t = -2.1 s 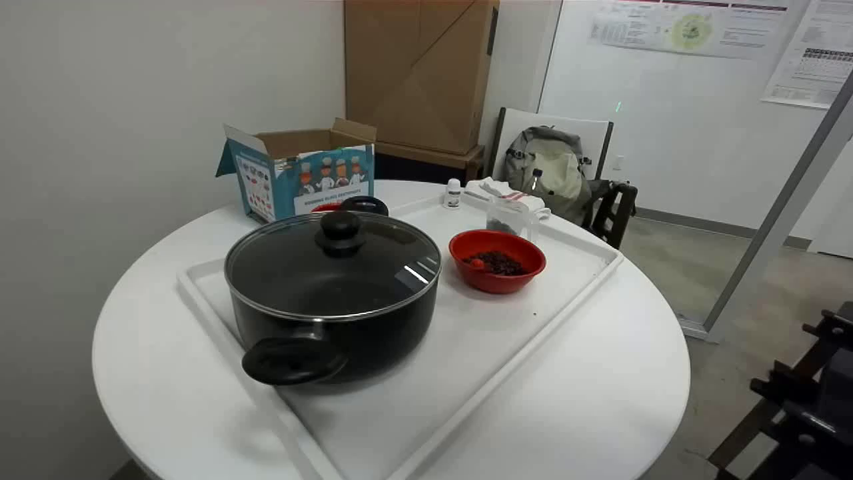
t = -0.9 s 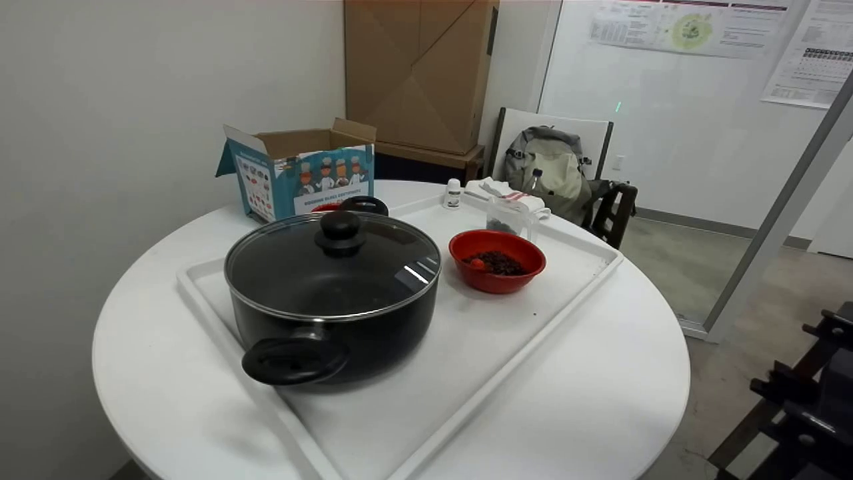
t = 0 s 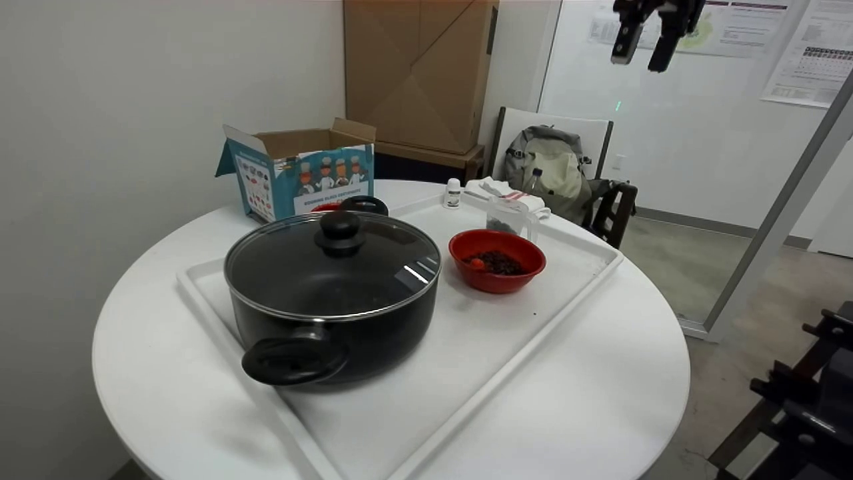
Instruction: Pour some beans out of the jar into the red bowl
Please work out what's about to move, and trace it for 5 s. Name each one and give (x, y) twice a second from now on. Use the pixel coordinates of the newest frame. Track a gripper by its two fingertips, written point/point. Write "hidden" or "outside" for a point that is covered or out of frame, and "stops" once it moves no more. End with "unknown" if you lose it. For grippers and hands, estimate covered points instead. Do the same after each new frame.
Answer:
clear plastic measuring cup with beans: (509, 221) (509, 221) (509, 221) (509, 221) (509, 221) (509, 221) (509, 221) (509, 221) (509, 221) (516, 197) (523, 172)
gripper: (654, 72)/(620, 67) (613, 133)/(585, 140) (569, 166)/(542, 170) (569, 189)/(542, 194) (560, 198)/(533, 204) (552, 205)/(526, 211) (545, 219)/(530, 223) (546, 215)/(524, 221) (542, 222)/(530, 226) (538, 221)/(532, 223) (550, 178)/(548, 180)

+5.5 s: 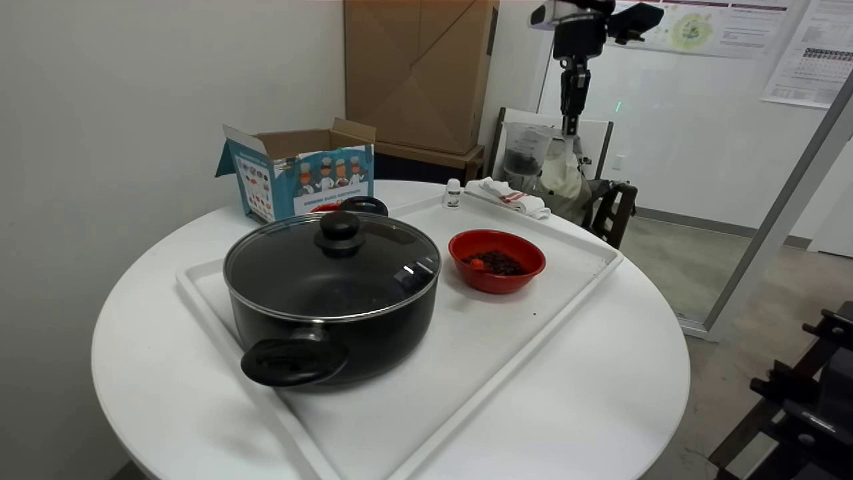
clear plastic measuring cup with beans: (529, 149) (542, 184) (552, 199) (545, 185) (533, 174) (522, 169) (511, 164) (506, 153) (506, 144) stops
gripper: (569, 138)/(572, 139) (573, 158)/(580, 159) (577, 164)/(588, 166) (557, 143)/(570, 145) (529, 136)/(542, 140) (514, 130)/(525, 137) (512, 128)/(525, 134) (493, 114)/(507, 119) (499, 96)/(513, 100) (505, 89)/(519, 93) (509, 86)/(523, 89)

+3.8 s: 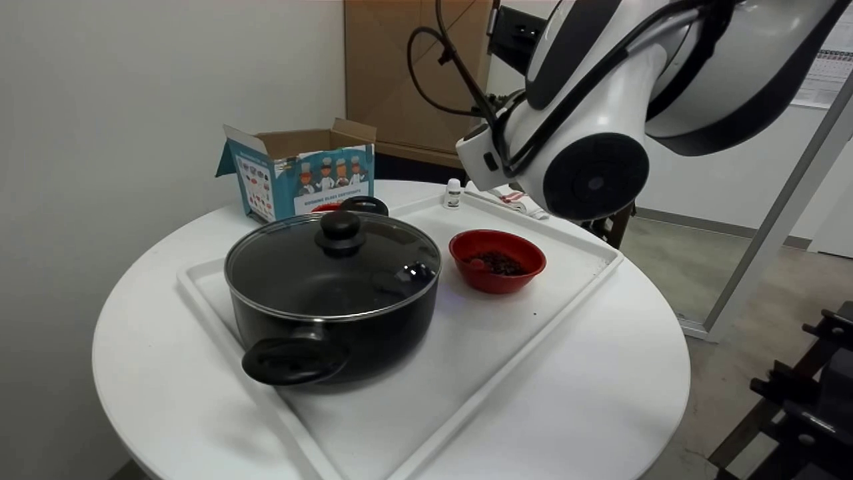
clear plastic measuring cup with beans: (505, 145) (507, 143) (508, 141) (509, 138) (511, 135) (513, 135) (515, 137) (520, 140) (520, 145) (538, 166) (559, 190)
gripper: (495, 103)/(509, 107) (504, 90)/(518, 94) (507, 88)/(521, 92) (512, 81)/(526, 84) (515, 75)/(530, 79) (516, 71)/(531, 74) (520, 75)/(535, 78) (531, 79)/(546, 84) (533, 94)/(547, 101) (564, 117)/(577, 124) (586, 143)/(597, 152)

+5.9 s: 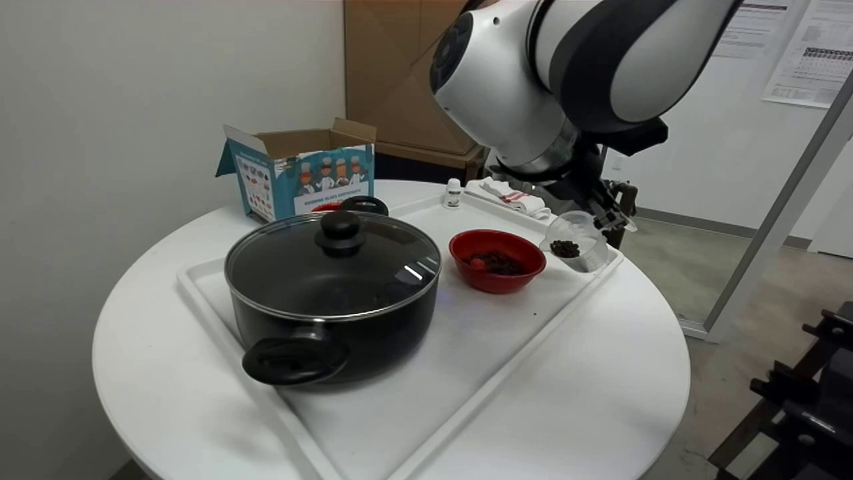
clear plastic measuring cup with beans: (577, 241) (562, 205) (547, 168) (530, 149) (508, 165) (516, 190) (523, 214) (527, 224) stops
gripper: (612, 211)/(618, 223) (625, 204)/(625, 213) (613, 166)/(607, 171) (557, 126)/(548, 128) (536, 168)/(527, 169) (529, 193)/(520, 194) (549, 216)/(540, 217) (561, 224)/(544, 226) (553, 188)/(519, 191) (542, 141)/(499, 143) (551, 127)/(499, 132)

